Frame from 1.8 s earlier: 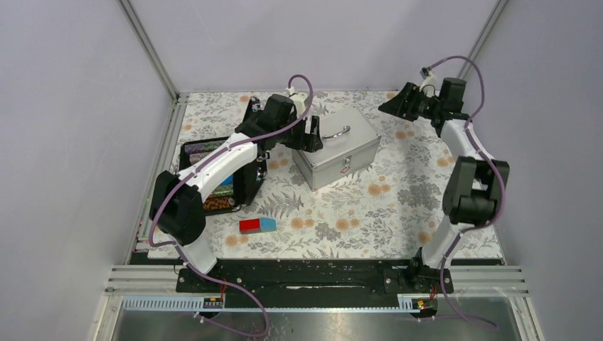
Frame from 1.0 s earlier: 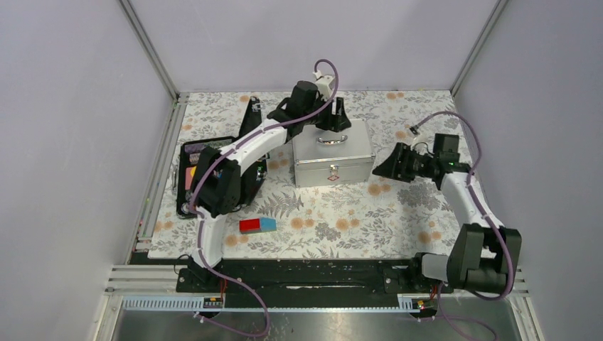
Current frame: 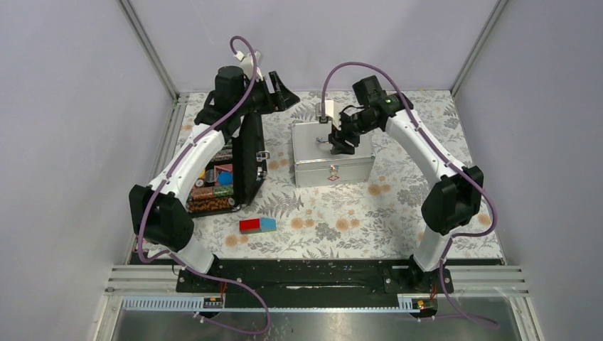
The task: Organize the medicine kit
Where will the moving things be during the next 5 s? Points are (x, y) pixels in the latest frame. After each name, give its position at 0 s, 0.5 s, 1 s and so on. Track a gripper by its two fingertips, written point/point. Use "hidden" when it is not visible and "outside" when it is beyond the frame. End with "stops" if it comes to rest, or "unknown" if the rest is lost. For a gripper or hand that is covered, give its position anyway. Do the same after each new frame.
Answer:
silver metal first-aid box: (333, 154) (333, 154) (329, 150) (352, 163) (394, 164) stops
black hinged case: (223, 168) (223, 168) (223, 168) (223, 168) (221, 166) (212, 166) (206, 170) stops
robot's left gripper: (283, 100)/(298, 98) (283, 108)/(298, 104) (284, 111)/(298, 107) (303, 117)/(318, 115) (341, 148)/(354, 148) (362, 178)/(371, 175) (359, 171)/(368, 165) (368, 173)/(374, 167) (364, 165)/(369, 161) stops
robot's right gripper: (332, 153)/(333, 139) (336, 145)/(337, 137) (332, 138)/(332, 134) (352, 151)/(355, 149) (403, 152)/(406, 151) (406, 152)/(409, 152) (406, 152)/(409, 152) (400, 151)/(403, 152) stops

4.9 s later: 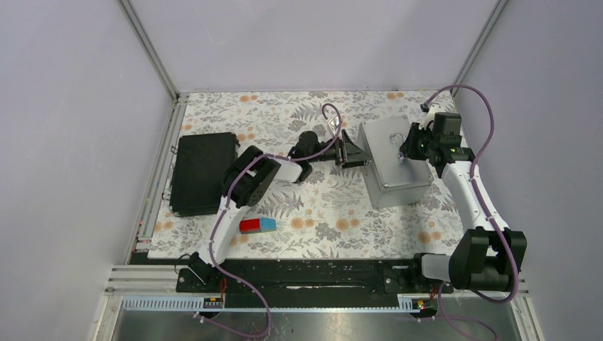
robot's left gripper: (366, 162)/(371, 157) (365, 162)/(368, 158) (365, 157)/(367, 153) (360, 163)/(365, 155) (366, 165)/(369, 159) (363, 160)/(365, 154) (370, 151)/(370, 146) (358, 150)/(360, 144) (365, 153)/(366, 148) (366, 154)/(368, 148) (326, 127)/(335, 125)
robot's right gripper: (400, 151)/(403, 152) (399, 151)/(402, 151) (399, 151)/(402, 151) (399, 151)/(402, 151) (399, 150)/(401, 151) (398, 151)/(401, 151) (398, 150)/(401, 150) (398, 150)/(401, 150) (398, 150)/(401, 150) (397, 148)/(402, 149) (392, 148)/(418, 148)

